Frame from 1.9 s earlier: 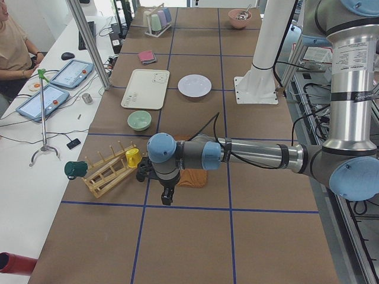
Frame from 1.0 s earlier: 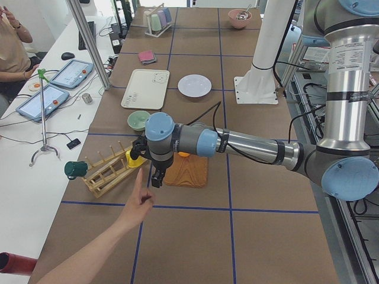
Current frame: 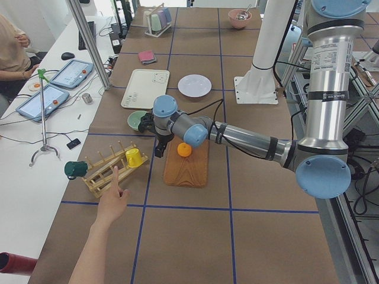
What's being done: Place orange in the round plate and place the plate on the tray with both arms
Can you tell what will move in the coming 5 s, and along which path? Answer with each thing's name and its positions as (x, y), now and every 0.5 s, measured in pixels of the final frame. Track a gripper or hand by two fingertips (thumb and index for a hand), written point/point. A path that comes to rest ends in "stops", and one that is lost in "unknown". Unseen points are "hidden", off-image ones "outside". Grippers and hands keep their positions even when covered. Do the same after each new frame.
orange: (184, 150) (184, 150) (184, 150) (185, 150) (185, 144) (185, 135) (187, 123) (192, 99) (195, 83) (194, 83) (192, 84)
pointing hand: (121, 190)/(116, 166) (129, 175)/(122, 153) (163, 159)/(157, 143) (175, 149)/(171, 134) outside outside outside outside outside outside outside
onlooker's right hand: (21, 39)/(17, 37) (26, 44)/(22, 45) stops
robot's left gripper: (161, 155)/(169, 140) (173, 151)/(179, 137) (180, 150)/(185, 137) (181, 154)/(187, 141) (181, 157)/(186, 144) (181, 153)/(186, 143) (181, 126)/(185, 116) (192, 97)/(193, 88) (195, 85)/(195, 78) (192, 87)/(192, 80) (193, 86)/(194, 76)

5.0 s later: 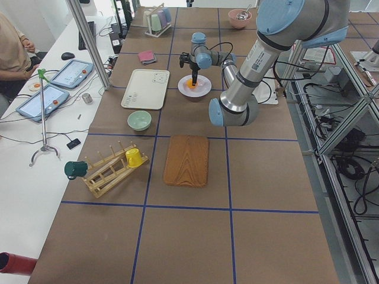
orange: (192, 83) (195, 86) (195, 86) (195, 86) (195, 86) (195, 86) (194, 86) (190, 86) (186, 87) (185, 88) (175, 87)
white round plate: (194, 86) (194, 86) (194, 86) (194, 86) (194, 86) (194, 86) (194, 86) (192, 87) (190, 87) (189, 86) (179, 84)
onlooker's left hand: (36, 66)/(39, 66) (36, 66)/(39, 66) (35, 66)/(39, 65) (35, 65)/(39, 65) outside outside outside outside (16, 91)/(14, 98) (17, 90)/(16, 97) outside
onlooker's right hand: (27, 44)/(24, 46) (27, 44)/(23, 46) (28, 48)/(29, 51) (29, 50)/(34, 56) (30, 51)/(35, 55) stops
robot's left gripper: (193, 86)/(194, 77) (186, 91)/(189, 81) (164, 122)/(174, 111) (153, 173)/(166, 157) (159, 192)/(165, 171) (161, 192)/(165, 171) stops
robot's right gripper: (191, 7)/(188, 2) (188, 10)/(185, 5) (184, 21)/(183, 18) (187, 36)/(189, 34) (196, 53)/(200, 52) (200, 70)/(206, 70) (200, 78)/(206, 77) (197, 80)/(201, 80) (195, 81)/(197, 81) (193, 76)/(194, 76) (189, 69)/(189, 69)

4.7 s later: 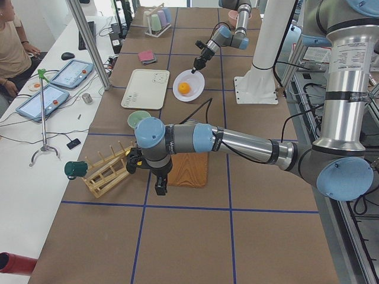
orange: (184, 88) (170, 87) (156, 85) (148, 84) (141, 84) stops
white round plate: (188, 85) (174, 83) (160, 81) (153, 82) (146, 82) stops
onlooker's left hand: (17, 90)/(17, 96) outside outside outside outside outside outside (4, 84)/(2, 89) (4, 85)/(2, 89) (5, 86)/(2, 90) outside
robot's left gripper: (164, 191)/(168, 170) (164, 191)/(167, 169) (164, 189)/(168, 168) (164, 188)/(167, 167) (163, 186)/(167, 165) (165, 188)/(167, 167) (171, 194)/(173, 172) (175, 198)/(177, 177) (178, 203)/(181, 181) (181, 203)/(183, 181) (182, 203)/(184, 181)
robot's right gripper: (192, 73)/(193, 74) (185, 66)/(185, 66) (168, 70)/(169, 71) (154, 71)/(155, 72) (154, 71)/(158, 74) (164, 69)/(169, 67) (165, 46)/(167, 40) (169, 23)/(167, 18) (180, 9)/(176, 4) (191, 3)/outside (195, 3)/outside

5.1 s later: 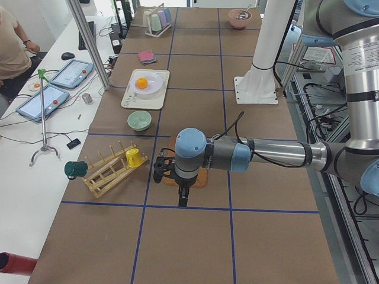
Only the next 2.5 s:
onlooker's left hand: outside outside (13, 84)/(10, 89) (16, 84)/(12, 89) (20, 83)/(17, 89) (24, 82)/(20, 88)
onlooker's right hand: (33, 50)/(37, 54) (37, 51)/(41, 55) (42, 52)/(45, 55) (45, 51)/(48, 54) (48, 48)/(50, 51) (49, 46)/(52, 49)

